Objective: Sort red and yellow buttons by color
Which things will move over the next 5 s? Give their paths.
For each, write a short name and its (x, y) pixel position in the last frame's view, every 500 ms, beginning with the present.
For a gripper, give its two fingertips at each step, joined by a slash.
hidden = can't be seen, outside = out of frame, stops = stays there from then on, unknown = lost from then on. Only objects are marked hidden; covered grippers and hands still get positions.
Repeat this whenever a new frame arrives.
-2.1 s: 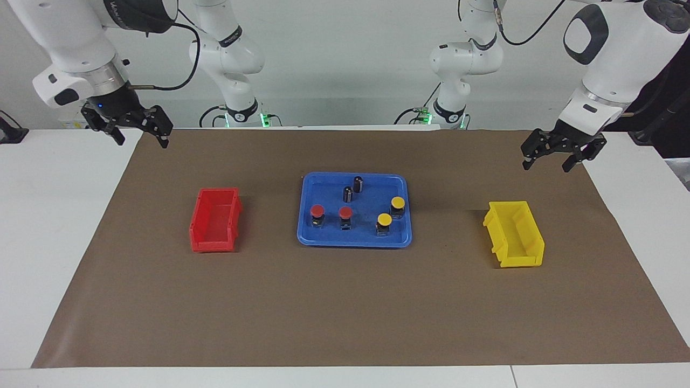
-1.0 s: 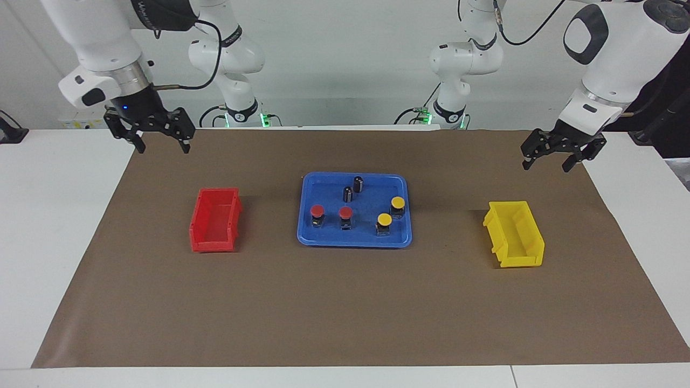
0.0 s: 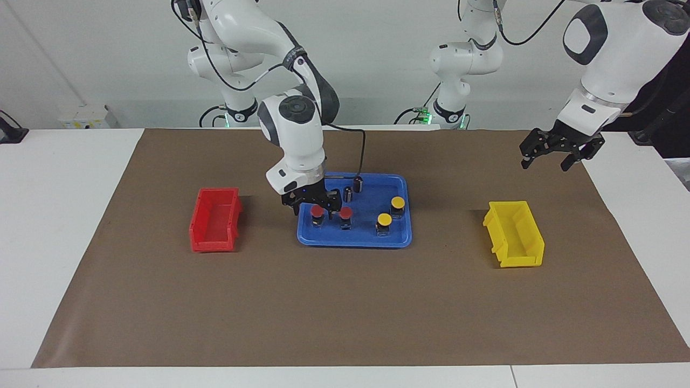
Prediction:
red button: (317, 216) (317, 216) (317, 216) (318, 216) (307, 216) (244, 207) (217, 203) (216, 205) (217, 208) stops
yellow button: (398, 207) (398, 207) (398, 207) (398, 207) (398, 207) (398, 207) (398, 207) (398, 207) (398, 207) (401, 200) (477, 194)
robot's left gripper: (527, 166)/(564, 168) (524, 165)/(561, 167) (523, 165)/(559, 166) (523, 164)/(558, 165) (514, 175)/(550, 175) (418, 206)/(448, 205) (392, 207)/(419, 208) (387, 203)/(415, 205) (388, 204)/(410, 205) (394, 199)/(407, 200) (464, 189)/(478, 190)
robot's right gripper: (298, 214)/(329, 218) (299, 212)/(328, 216) (306, 212)/(330, 214) (311, 213)/(326, 214) (299, 212)/(313, 214) (219, 202)/(235, 203) (201, 202)/(216, 201) (209, 202)/(223, 200) stops

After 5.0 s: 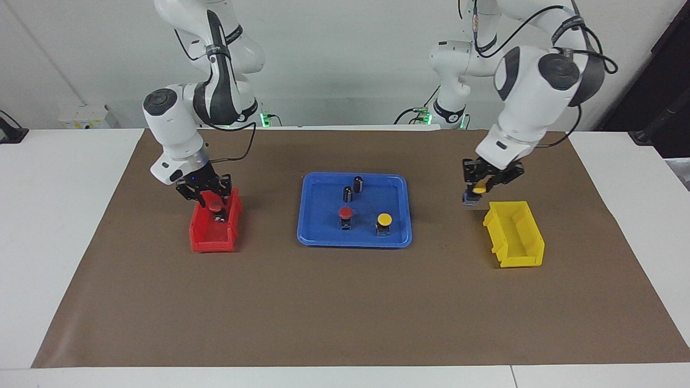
red button: (345, 218) (345, 218) (345, 218) (345, 218) (345, 218) (345, 218) (344, 218) (321, 218) (277, 219) (215, 221) (211, 220)
yellow button: (475, 194) (537, 191) (533, 206) (517, 218) (511, 220) stops
robot's left gripper: (462, 189)/(477, 190) (539, 185)/(554, 185) (531, 204)/(545, 204) (514, 214)/(527, 214) (508, 216)/(521, 217) (507, 215)/(529, 216) (530, 182)/(565, 184) (534, 158)/(572, 161) (428, 199)/(461, 199) (375, 222)/(404, 221) (376, 226)/(393, 224)
robot's right gripper: (206, 206)/(224, 204) (201, 200)/(225, 198) (290, 202)/(319, 203) (326, 214)/(354, 216) (328, 218)/(355, 219) (329, 217)/(355, 218) (332, 218)/(352, 219) (335, 218)/(348, 219) (235, 211)/(251, 213) (192, 219)/(208, 219) (201, 219)/(216, 219)

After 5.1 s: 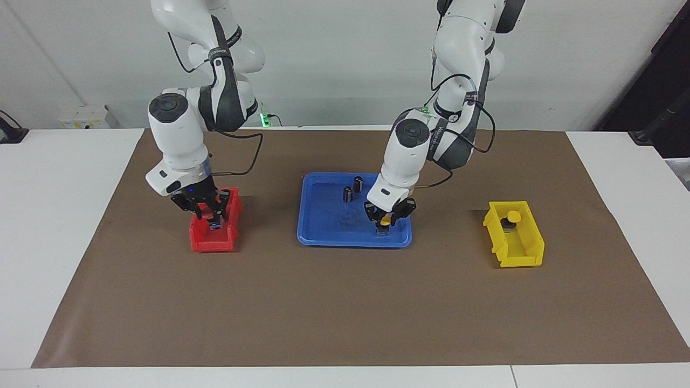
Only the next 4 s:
yellow button: (384, 224) (424, 222) (484, 222) (549, 227) (532, 238) (523, 245) stops
robot's left gripper: (377, 225)/(391, 224) (386, 221)/(400, 219) (494, 222)/(509, 220) (550, 222)/(566, 222) (529, 235)/(544, 236) (520, 244)/(534, 244) (512, 244)/(532, 245) (519, 243)/(546, 243) (534, 203)/(571, 205)

